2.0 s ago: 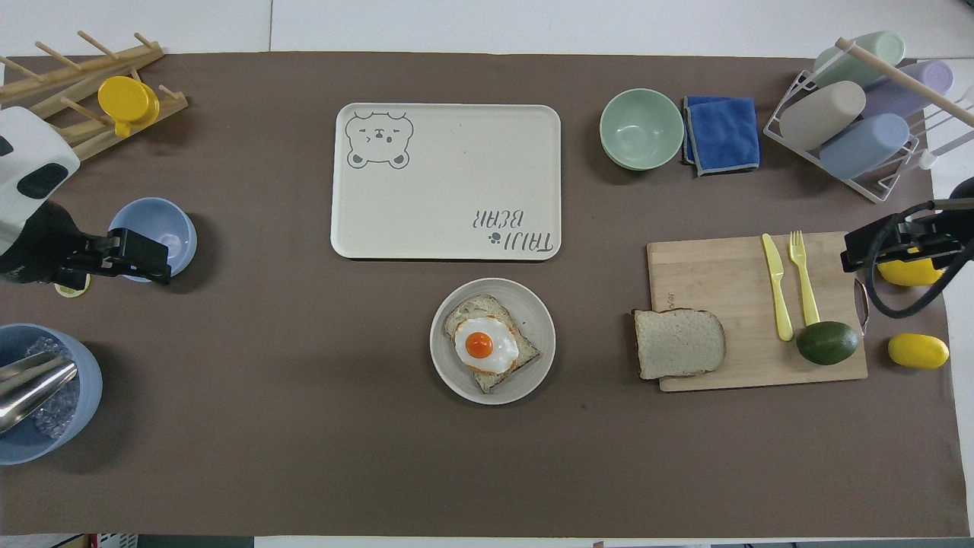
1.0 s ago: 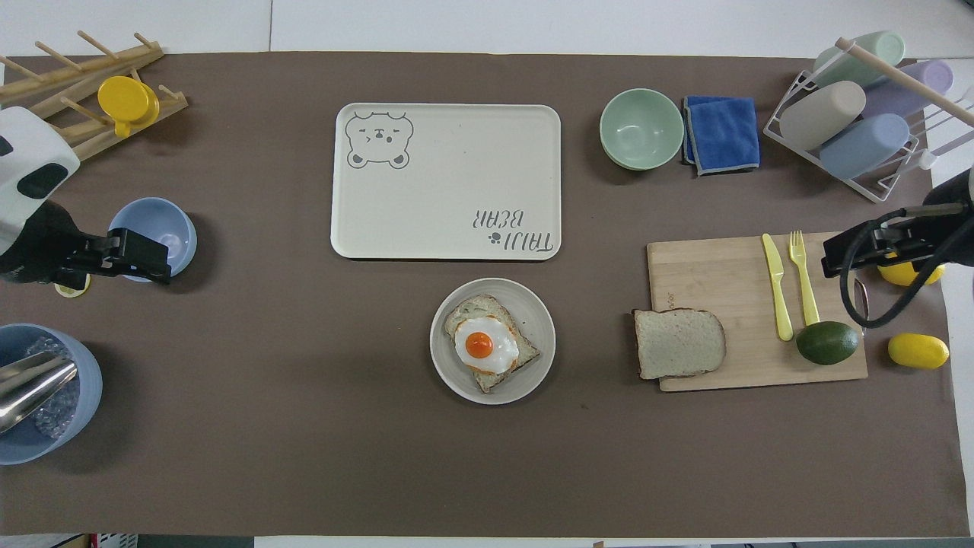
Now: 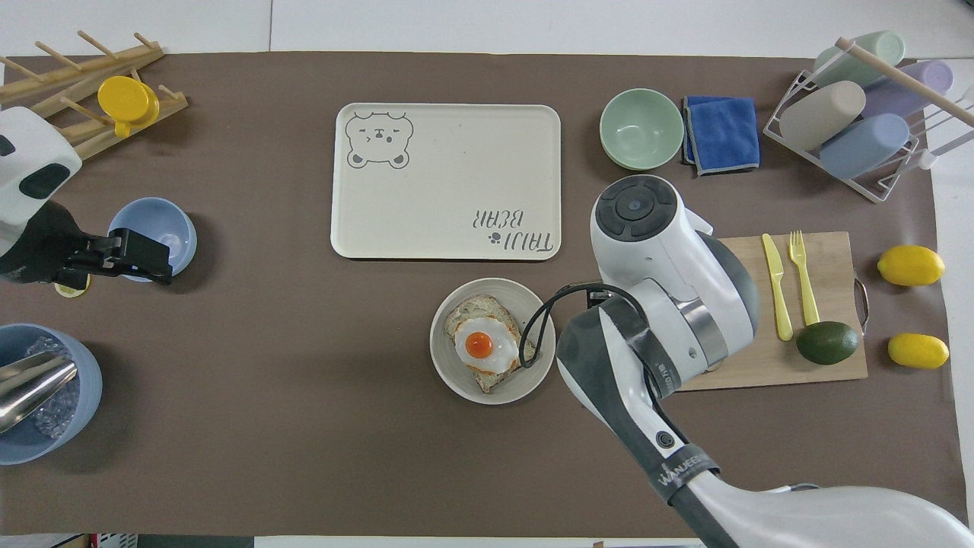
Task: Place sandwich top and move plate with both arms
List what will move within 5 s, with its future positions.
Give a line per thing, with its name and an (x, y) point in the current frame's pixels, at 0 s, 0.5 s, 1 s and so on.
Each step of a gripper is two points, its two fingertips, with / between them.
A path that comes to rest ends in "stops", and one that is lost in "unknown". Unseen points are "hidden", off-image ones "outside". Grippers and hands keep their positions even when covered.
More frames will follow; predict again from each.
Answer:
plain bread slice: hidden (677, 342) (677, 342) (677, 342) (659, 341) (588, 333) (529, 340) (506, 340) (499, 341) stops
robot's left gripper: (162, 273)/(81, 278) (161, 273)/(80, 279) (161, 273)/(80, 279) (161, 272)/(80, 279) (161, 272)/(80, 278) (161, 272)/(80, 278) (160, 270)/(79, 276) (160, 268)/(79, 275) (167, 264)/(86, 270) (173, 264)/(94, 270) (193, 273)/(115, 278)
robot's right gripper: (674, 310)/(613, 315) (667, 330)/(610, 336) (675, 338)/(620, 345) (677, 346)/(626, 353) (666, 352)/(643, 355) (620, 339)/(611, 341) (516, 358)/(510, 360) (491, 356)/(485, 358) (486, 358)/(480, 359) (478, 357)/(462, 361) (542, 305)/(481, 310)

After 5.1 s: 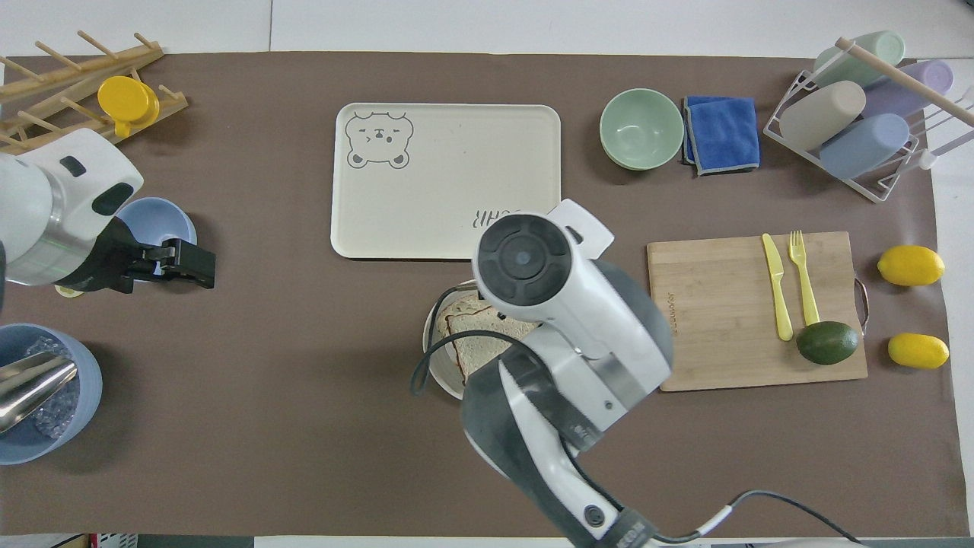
plain bread slice: (496, 342) (496, 342) (496, 342) (496, 342) (496, 342) (498, 347) (482, 301) (460, 211) (457, 164) (461, 168) (463, 177)
round off-white plate: (485, 341) (485, 341) (485, 341) (485, 341) (485, 341) (485, 345) (468, 304) (449, 221) (448, 175) (450, 176) (450, 183)
bread slice with fried egg: (484, 342) (484, 342) (484, 342) (484, 342) (484, 342) (484, 346) (467, 304) (449, 222) (448, 176) (450, 178) (450, 184)
robot's left gripper: (207, 276)/(130, 282) (345, 321)/(280, 330) (429, 361)/(376, 369) (443, 363)/(401, 368) (440, 359)/(411, 363) (430, 356)/(427, 357) (416, 325)/(413, 325) (386, 223)/(383, 225) (391, 187)/(389, 188) (392, 185)/(389, 186) (396, 182)/(373, 191)
robot's right gripper: (575, 290)/(511, 292) (799, 271)/(721, 270) (912, 287)/(825, 282) (917, 285)/(832, 282) (901, 281)/(818, 282) (898, 273)/(815, 276) (939, 267)/(856, 267) (947, 265)/(862, 264) (943, 264)/(859, 264) (925, 263)/(842, 265) (935, 264)/(852, 264)

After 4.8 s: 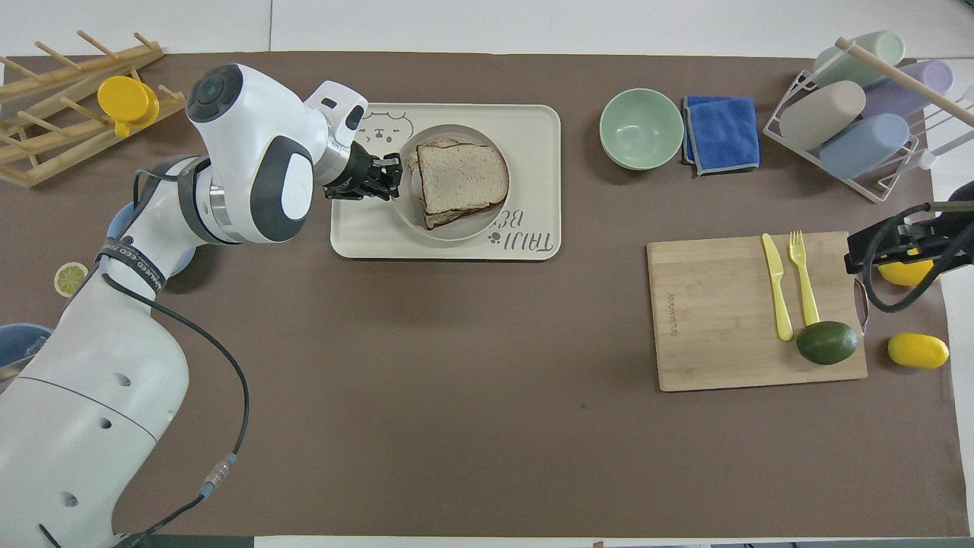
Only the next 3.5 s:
robot's left gripper: (393, 188)/(388, 190) (384, 168)/(341, 184) (290, 153)/(227, 166) (211, 188)/(131, 199) (170, 269)/(88, 278) (181, 271)/(100, 279) (188, 272)/(107, 278) unknown

